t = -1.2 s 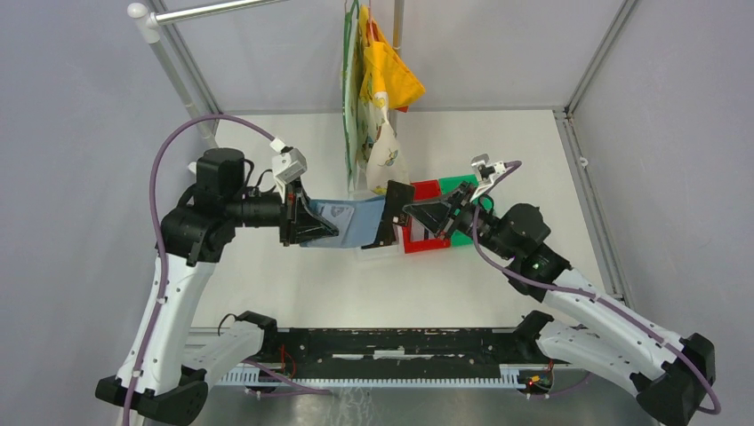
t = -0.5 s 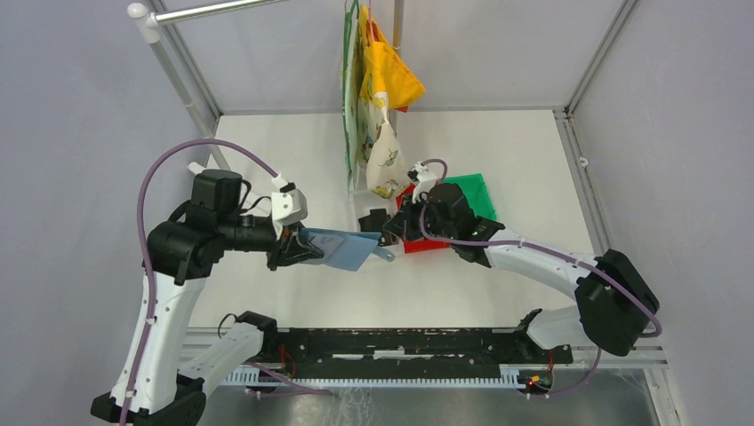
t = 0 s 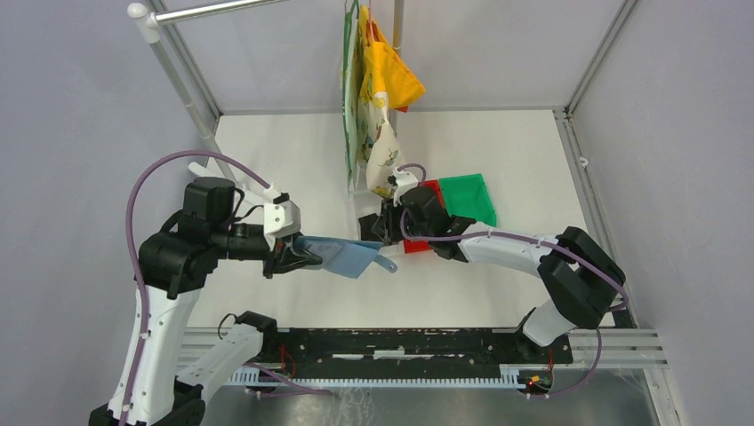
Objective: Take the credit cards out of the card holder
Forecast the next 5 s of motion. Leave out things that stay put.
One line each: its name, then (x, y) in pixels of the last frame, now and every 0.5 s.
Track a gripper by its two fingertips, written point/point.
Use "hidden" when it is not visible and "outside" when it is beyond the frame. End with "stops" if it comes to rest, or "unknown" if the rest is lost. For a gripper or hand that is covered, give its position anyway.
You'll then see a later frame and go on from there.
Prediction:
blue card holder: (339, 255) (340, 257) (334, 257) (325, 258) (329, 260) (347, 265) (387, 281) (389, 290) stops
robot's left gripper: (323, 252)/(323, 257) (323, 251)/(324, 257) (325, 249)/(325, 254) (330, 251)/(330, 257) (330, 266)/(330, 273) (307, 216)/(321, 250) (293, 209)/(313, 237) (291, 213)/(313, 239) (288, 198)/(312, 215) (278, 201)/(303, 207) (275, 213)/(302, 217)
robot's right gripper: (374, 228)/(381, 225) (377, 211)/(396, 202) (356, 266)/(365, 244) (327, 272)/(338, 242) (325, 266)/(326, 262) (361, 264)/(363, 259) (387, 281)/(390, 279) (389, 294)/(410, 283) (410, 252)/(441, 238) (518, 201)/(552, 213) (544, 235)/(576, 251)

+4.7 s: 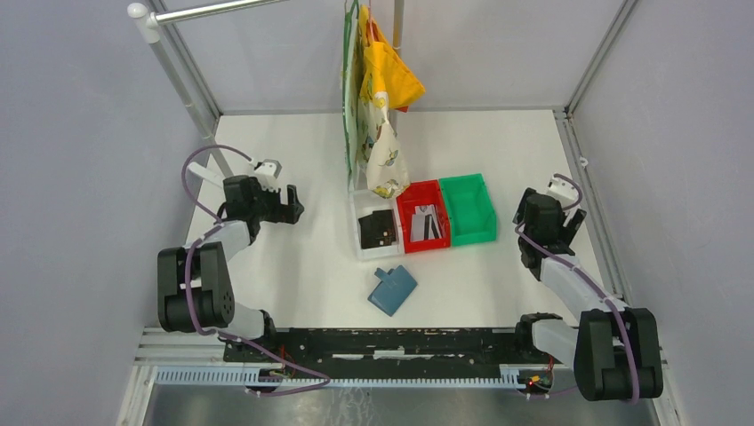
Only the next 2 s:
robot's right gripper: (533, 211)/(566, 225) (545, 232)/(578, 249) (531, 209)/(566, 221) (517, 204)/(553, 209) (516, 205)/(552, 210)

